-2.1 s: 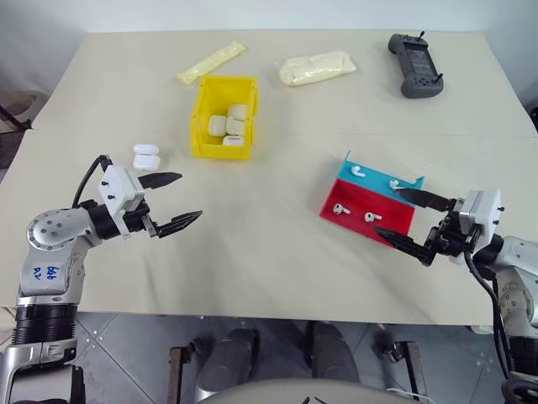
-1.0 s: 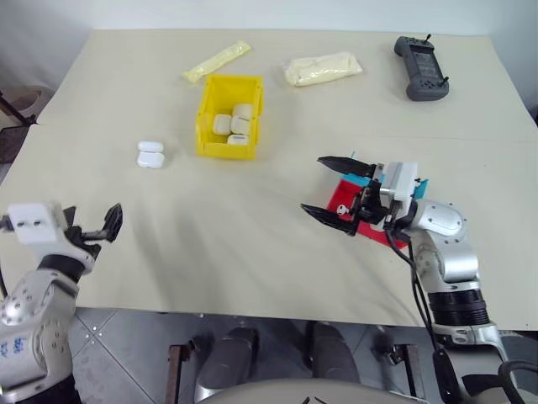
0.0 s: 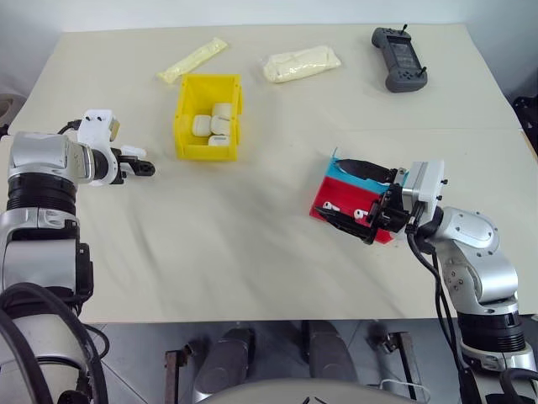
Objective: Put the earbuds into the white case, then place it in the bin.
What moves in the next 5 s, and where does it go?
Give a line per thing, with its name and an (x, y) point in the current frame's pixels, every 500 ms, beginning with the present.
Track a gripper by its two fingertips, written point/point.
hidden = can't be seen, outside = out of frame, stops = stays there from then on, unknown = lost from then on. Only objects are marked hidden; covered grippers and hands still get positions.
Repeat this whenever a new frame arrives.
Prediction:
white earbud case: (129, 158) (129, 158) (134, 169) (189, 186) (308, 197) (328, 210) (319, 206) (315, 202) (314, 198) (313, 194) (312, 191)
white earbud: (361, 214) (359, 213) (362, 214) (370, 217) (373, 217) (368, 215) (372, 216) (374, 216) (374, 216) (372, 210) (362, 196)
left gripper: (126, 155)/(155, 170) (121, 157)/(150, 170) (124, 167)/(151, 183) (182, 180)/(205, 205) (301, 186)/(320, 222) (320, 194)/(338, 238) (313, 192)/(331, 234) (309, 190)/(328, 229) (307, 187)/(327, 224) (306, 184)/(325, 220) (306, 181)/(324, 217)
right gripper: (334, 162)/(314, 207) (333, 162)/(312, 207) (331, 164)/(311, 208) (364, 176)/(342, 218) (451, 207)/(419, 242) (446, 205)/(418, 243) (405, 198)/(391, 226) (377, 206)/(373, 221) (375, 211)/(372, 221) (373, 205)/(370, 214) (362, 189)/(358, 200)

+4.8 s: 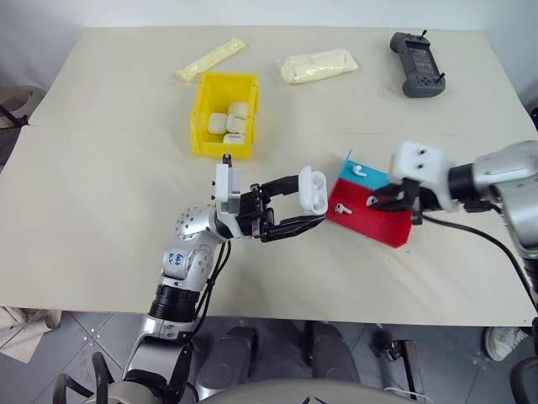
white earbud case: (313, 191) (311, 190) (310, 189) (311, 189) (311, 183) (306, 184) (301, 186) (297, 187) (305, 187) stops
white earbud: (372, 201) (347, 187) (322, 174) (318, 172) (317, 175) (312, 176) (306, 177) (302, 178) (310, 178) (307, 177) (306, 176)
left gripper: (307, 181)/(325, 217) (305, 182)/(323, 216) (304, 182)/(320, 216) (305, 183)/(321, 215) (306, 178)/(320, 209) (301, 179)/(316, 210) (295, 181)/(312, 212) (291, 182)/(309, 213) (299, 179)/(318, 213) (296, 179)/(316, 211) (295, 178)/(315, 209)
right gripper: (372, 195)/(369, 205) (348, 180)/(342, 191) (323, 165)/(315, 176) (318, 163)/(310, 175) (323, 163)/(314, 183) (368, 163)/(352, 188) (412, 162)/(390, 193) (438, 153)/(414, 187) (406, 153)/(393, 185) (393, 166)/(388, 186) (388, 169)/(385, 185)

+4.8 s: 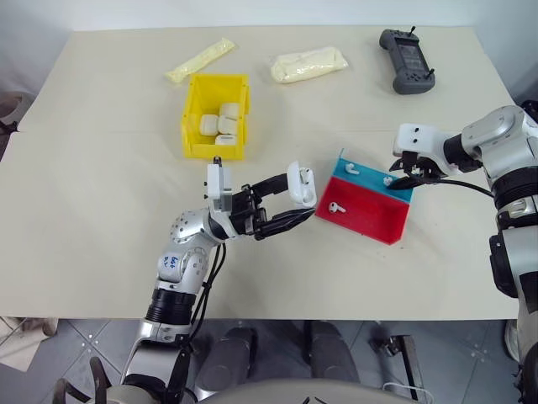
white earbud case: (302, 185) (302, 184) (302, 182) (305, 178) (306, 178) (306, 177) (304, 178) (303, 177) (303, 174) (300, 175) (292, 175)
white earbud: (306, 177) (306, 175) (307, 173) (310, 170) (312, 169) (311, 167) (309, 168) (309, 168) (309, 167) (305, 168) (297, 168)
white earbud: (389, 182) (386, 175) (378, 170) (350, 167) (325, 167) (318, 174) (312, 177) (313, 194) (314, 214) (312, 209) (316, 189)
left gripper: (295, 178)/(315, 210) (295, 178)/(315, 208) (296, 176)/(316, 206) (299, 174)/(319, 204) (301, 173)/(320, 202) (301, 173)/(319, 201) (299, 175)/(317, 203) (298, 174)/(316, 201) (298, 172)/(315, 199) (295, 172)/(311, 200) (287, 173)/(304, 200)
right gripper: (389, 170)/(387, 188) (386, 167)/(383, 180) (380, 165)/(375, 174) (354, 162)/(347, 172) (328, 164)/(320, 172) (321, 171)/(313, 180) (315, 174)/(307, 184) (320, 178)/(312, 198) (329, 183)/(319, 213) (377, 177)/(360, 207) (434, 173)/(408, 202)

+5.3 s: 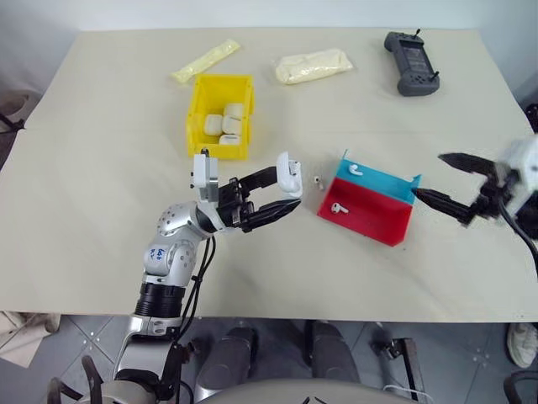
white earbud: (319, 182) (315, 181) (311, 181) stops
white earbud: (355, 170) (351, 169) (346, 168) (344, 168) (343, 167) (344, 166) (346, 166) stops
right gripper: (438, 156)/(412, 190) (389, 154)/(376, 184) (348, 152)/(346, 179) (345, 156)/(342, 174) (341, 159)/(339, 169) (343, 160)/(340, 168) (346, 160)/(344, 169) (350, 160)/(348, 170) (354, 157)/(352, 167) (359, 152)/(358, 162) (352, 155)/(351, 172)

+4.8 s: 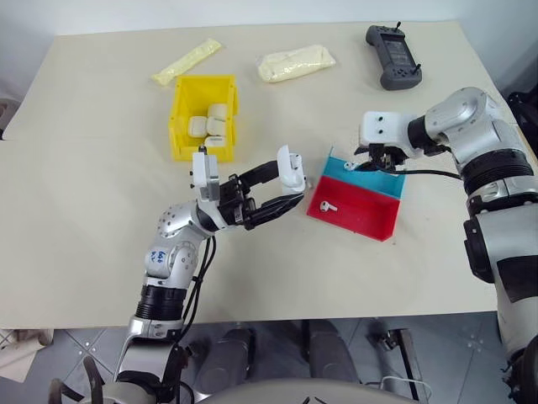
white earbud case: (291, 170) (289, 171) (287, 170) (287, 170) (285, 169) (286, 168) (294, 170) (303, 170) (309, 170) stops
white earbud: (296, 162) (293, 162) (291, 162) (291, 162) (289, 161) (290, 160) (299, 162) (309, 162) (315, 161) stops
white earbud: (307, 181) (307, 181) (308, 181) (308, 181) (308, 181) (310, 181) (315, 182) (319, 182) hidden (321, 183) hidden
white earbud: (351, 166) (350, 166) (351, 166) (351, 165) (352, 163) (377, 131) (382, 160) (362, 163) (340, 161) (331, 163) (324, 169)
left gripper: (285, 166)/(304, 195) (283, 167)/(302, 195) (281, 167)/(300, 195) (281, 166)/(301, 195) (279, 165)/(298, 194) (280, 164)/(299, 193) (288, 166)/(306, 195) (297, 166)/(314, 195) (303, 165)/(320, 195) stops
right gripper: (354, 153)/(353, 169) (348, 157)/(347, 177) (350, 160)/(348, 171) (351, 160)/(350, 170) (352, 159)/(351, 168) (376, 126)/(372, 137) (382, 156)/(377, 165) (364, 158)/(357, 166) (342, 157)/(335, 163) (333, 159)/(328, 163) (327, 165)/(322, 170)

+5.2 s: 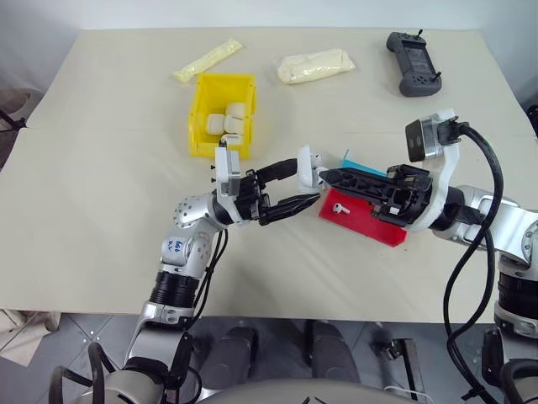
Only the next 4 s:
white earbud case: (309, 169) (303, 168) (305, 170) (304, 171) (287, 186) (297, 204) (305, 203) (270, 175) (211, 115)
white earbud: (315, 161) (309, 160) (311, 161) (310, 163) (293, 179) (300, 197) hidden hidden hidden
white earbud: (320, 173) (311, 174) (312, 175) (310, 180) (290, 196) (298, 211) hidden hidden hidden
left gripper: (303, 165)/(320, 194) (298, 164)/(315, 193) (299, 165)/(316, 194) (298, 167)/(314, 197) (282, 183)/(295, 213) (292, 194)/(302, 225) (299, 189)/(308, 222) (262, 166)/(279, 192) (199, 118)/(227, 125)
right gripper: (324, 170)/(319, 174) (314, 172)/(308, 176) (319, 171)/(314, 175) (340, 195)/(336, 199) (358, 206)/(354, 211) (330, 192)/(326, 197) (309, 196)/(307, 202) (352, 179)/(344, 195) (363, 156)/(339, 202)

